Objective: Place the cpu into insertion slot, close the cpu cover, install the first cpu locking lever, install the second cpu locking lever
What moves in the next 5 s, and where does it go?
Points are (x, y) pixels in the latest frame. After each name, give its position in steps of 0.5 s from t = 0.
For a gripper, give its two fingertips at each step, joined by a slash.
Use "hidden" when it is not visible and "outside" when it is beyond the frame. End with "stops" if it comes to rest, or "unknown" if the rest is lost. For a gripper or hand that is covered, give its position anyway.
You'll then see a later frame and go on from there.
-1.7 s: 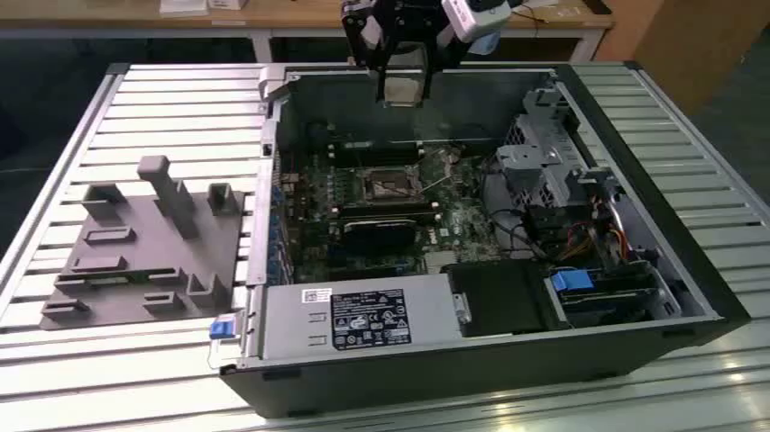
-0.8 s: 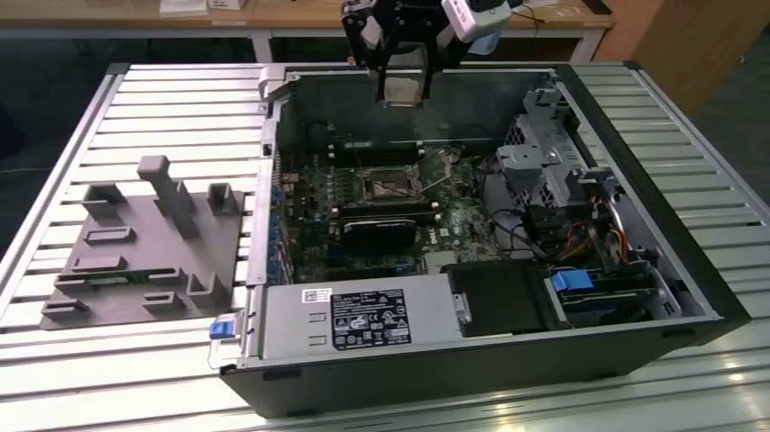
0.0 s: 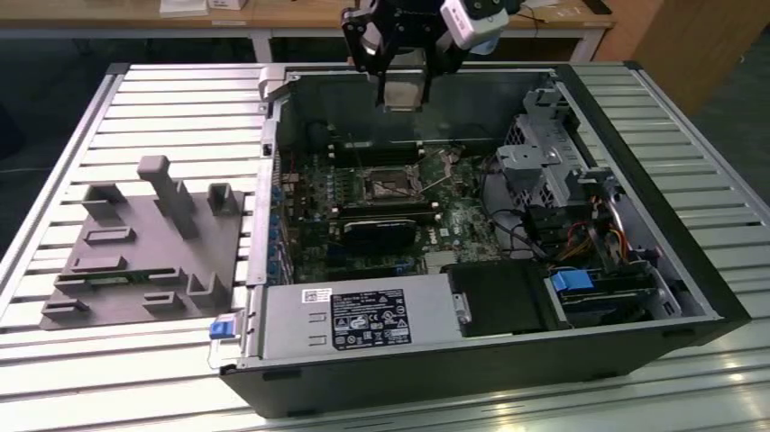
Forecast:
square silver CPU: (402, 96) (401, 99) (401, 101) (401, 104) (401, 106) (400, 107) (399, 109) (399, 111) stops
gripper: (419, 108)/(384, 108) (418, 111)/(383, 111) (418, 113)/(383, 113) (418, 115)/(383, 115) (418, 117)/(383, 117) (417, 119)/(383, 119) (417, 120)/(383, 120) (417, 122)/(383, 122) stops

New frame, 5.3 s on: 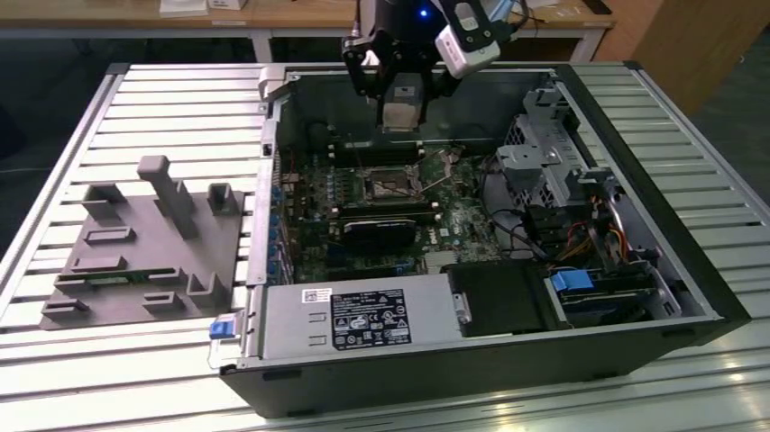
square silver CPU: (399, 118) (399, 122) (399, 128) (398, 133) (398, 137) (398, 139) (398, 140) (398, 142) stops
gripper: (416, 128)/(382, 128) (416, 133)/(382, 133) (415, 138)/(382, 138) (415, 143)/(382, 142) (415, 147)/(383, 143) (416, 150)/(384, 144) (416, 152)/(385, 144) (416, 154)/(386, 145) (417, 157)/(387, 145) stops

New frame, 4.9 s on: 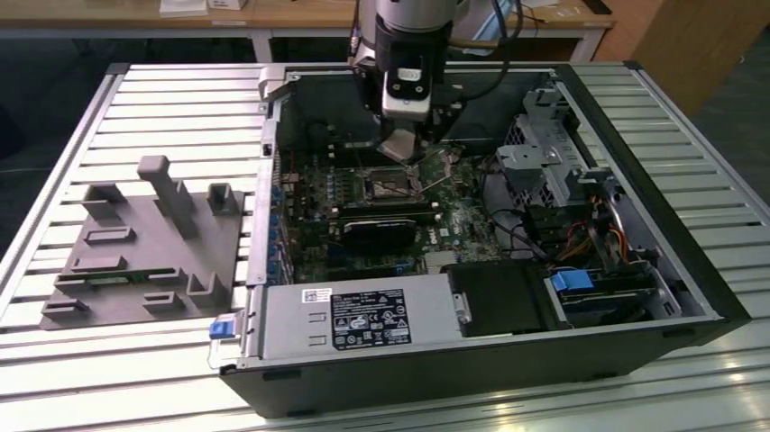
square silver CPU: (398, 146) (399, 147) (399, 149) (399, 150) (399, 152) (399, 154) (399, 158) (399, 163) (399, 167) stops
gripper: (416, 161)/(390, 147) (416, 163)/(391, 148) (416, 166)/(392, 148) (415, 168)/(394, 149) (414, 170)/(396, 150) (413, 173)/(397, 152) (412, 177)/(398, 156) (411, 182)/(400, 160) (409, 185)/(401, 163) (407, 189)/(400, 166) (406, 192)/(400, 169)

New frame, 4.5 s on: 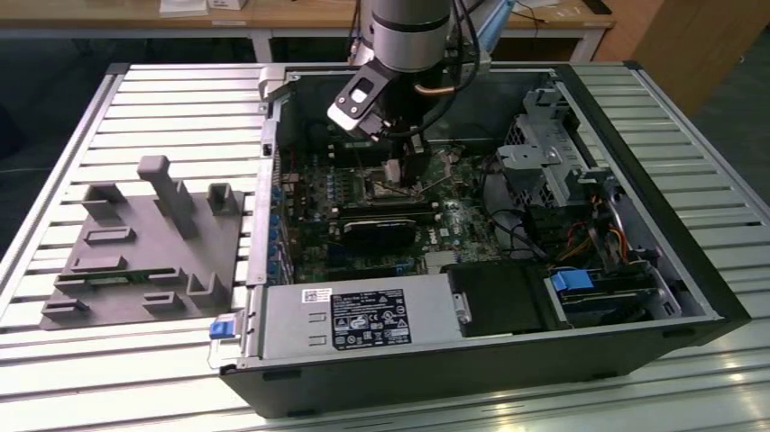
gripper: (407, 189)/(400, 166) (406, 192)/(400, 169) (405, 194)/(399, 172) (403, 191)/(398, 170) (401, 189)/(396, 168) (399, 187)/(394, 167) (396, 189)/(391, 168) (394, 191)/(389, 170) stops

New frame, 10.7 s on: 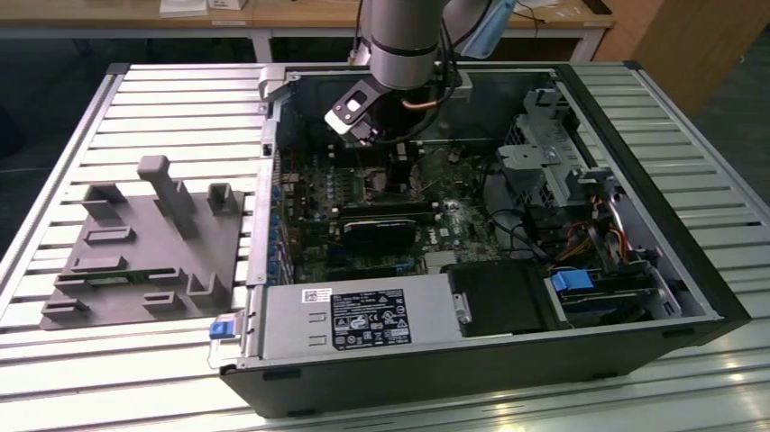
gripper: (393, 195)/(388, 172) (392, 194)/(389, 174) (391, 191)/(389, 179) (391, 186)/(390, 184) (390, 185)/(390, 185) (391, 185)/(391, 185) (395, 184)/(395, 184) (395, 181)/(395, 181) (396, 177)/(396, 176) stops

